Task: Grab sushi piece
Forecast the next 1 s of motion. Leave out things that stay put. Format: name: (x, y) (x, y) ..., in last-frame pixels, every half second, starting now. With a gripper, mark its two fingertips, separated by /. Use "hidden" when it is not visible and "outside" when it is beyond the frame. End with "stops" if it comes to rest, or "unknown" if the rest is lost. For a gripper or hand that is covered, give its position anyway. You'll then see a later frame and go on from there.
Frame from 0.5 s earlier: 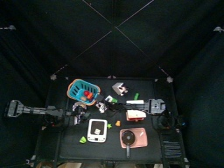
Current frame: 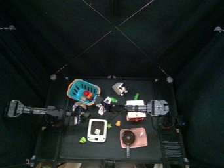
robot's right gripper: (95, 112)/(99, 106) (95, 132)/(97, 124) (96, 135)/(98, 127)

